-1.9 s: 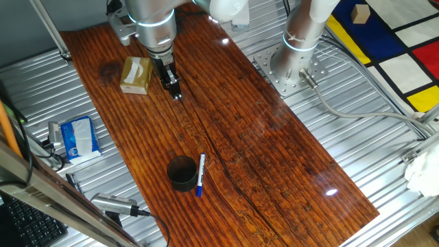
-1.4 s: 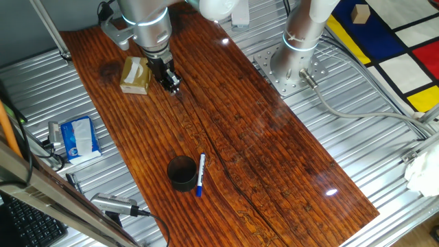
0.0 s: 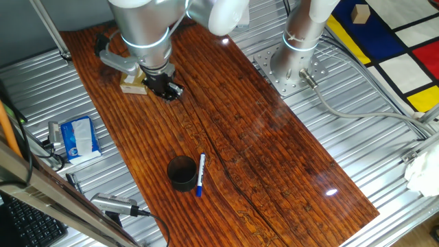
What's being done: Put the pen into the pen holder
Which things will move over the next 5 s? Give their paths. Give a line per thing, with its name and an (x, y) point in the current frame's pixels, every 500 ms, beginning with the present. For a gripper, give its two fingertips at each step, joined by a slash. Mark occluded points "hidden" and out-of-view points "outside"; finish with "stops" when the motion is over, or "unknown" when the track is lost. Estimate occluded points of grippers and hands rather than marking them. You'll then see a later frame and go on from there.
gripper: (167, 101)/(167, 101) (167, 101)/(167, 101) (167, 101)/(167, 101) (167, 101)/(167, 101) (167, 101)/(167, 101) (167, 101)/(167, 101) (167, 101)/(167, 101) (168, 101)/(168, 101) (174, 110)/(174, 110) (185, 127)/(181, 127) (193, 134)/(187, 134)

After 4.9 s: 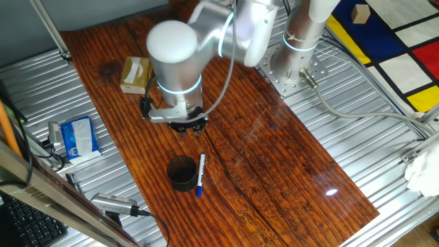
gripper: (193, 133)/(187, 133) (193, 136)/(187, 137) (196, 138)/(184, 139) (193, 138)/(187, 138) (193, 137)/(187, 138) (193, 137)/(187, 139) (193, 137)/(187, 139) (193, 137)/(188, 139) (201, 145)/(193, 147) (207, 152)/(195, 154) (207, 157)/(195, 158)

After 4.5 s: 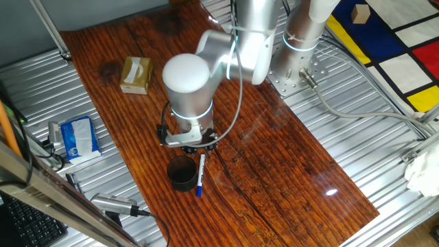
white marker pen with blue cap: (200, 176) (200, 176) (200, 176) (200, 176) (200, 176) (200, 176) (202, 176) (204, 175) (204, 172) (204, 166) (204, 155)
gripper: (207, 152)/(195, 154) (207, 157)/(195, 158) (208, 160)/(196, 161) (208, 159)/(197, 161) (208, 160)/(196, 161) (207, 160)/(198, 162) (205, 161)/(200, 161) (204, 161)/(201, 161) (204, 157)/(201, 158) (205, 150)/(201, 150) (204, 139)/(201, 140)

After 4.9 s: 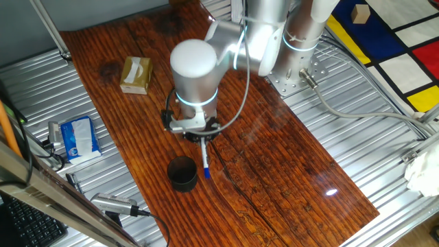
white marker pen with blue cap: (204, 157) (204, 146) (202, 141) (200, 137) (198, 138) (195, 139) (193, 140) (190, 142) (187, 143) (185, 145) (183, 147)
gripper: (204, 142)/(201, 142) (204, 132)/(200, 133) (202, 127)/(198, 128) (199, 122)/(196, 122) (198, 122)/(195, 122) (197, 122)/(193, 123) (193, 123)/(189, 123) (189, 124)/(185, 124) (187, 125)/(183, 125) (185, 125)/(182, 126) (184, 128)/(180, 128)

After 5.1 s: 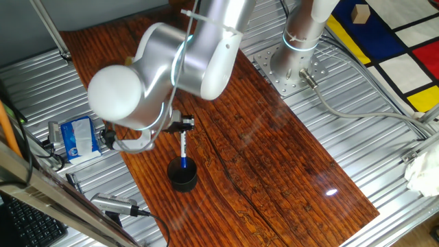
white marker pen with blue cap: (183, 148) (183, 152) (183, 155) (183, 155) (182, 161) (181, 166) stops

